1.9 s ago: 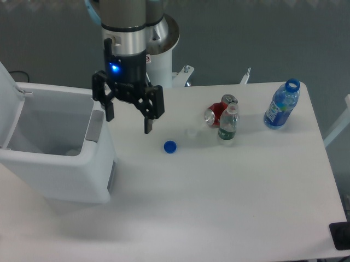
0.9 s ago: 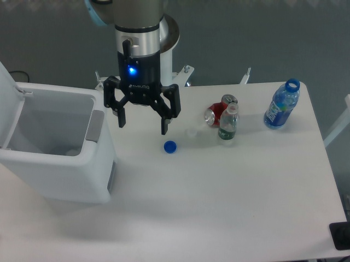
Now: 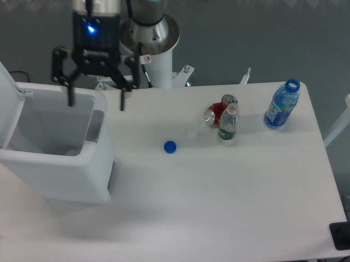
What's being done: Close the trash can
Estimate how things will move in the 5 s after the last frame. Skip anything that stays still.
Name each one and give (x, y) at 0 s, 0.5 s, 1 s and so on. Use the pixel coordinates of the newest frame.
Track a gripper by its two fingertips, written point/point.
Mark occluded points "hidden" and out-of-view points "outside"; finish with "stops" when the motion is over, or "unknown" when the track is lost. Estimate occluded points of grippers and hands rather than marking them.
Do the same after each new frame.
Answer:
gripper: (120, 108)/(73, 104) (64, 91)/(16, 78) (19, 53)/outside outside outside outside outside outside outside outside outside

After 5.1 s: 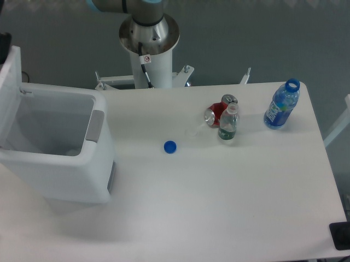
white trash can lid: (8, 97) (14, 100) (24, 107) (32, 113) (38, 116) (40, 118) (43, 120) stops
gripper: outside (1, 84)/outside (25, 97)/outside (53, 106)/(10, 92) (63, 113)/(21, 100) (71, 119)/(30, 107) (77, 125)/(37, 114) (77, 128)/(39, 116) (81, 132)/(43, 120) stops

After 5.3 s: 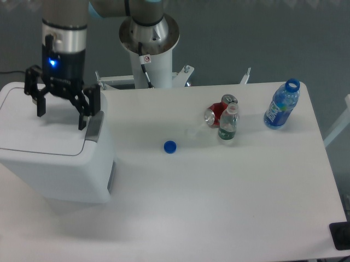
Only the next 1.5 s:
gripper: (81, 129)/(44, 117) (103, 113)/(63, 103) (178, 118)/(143, 111) (227, 104)/(196, 93)

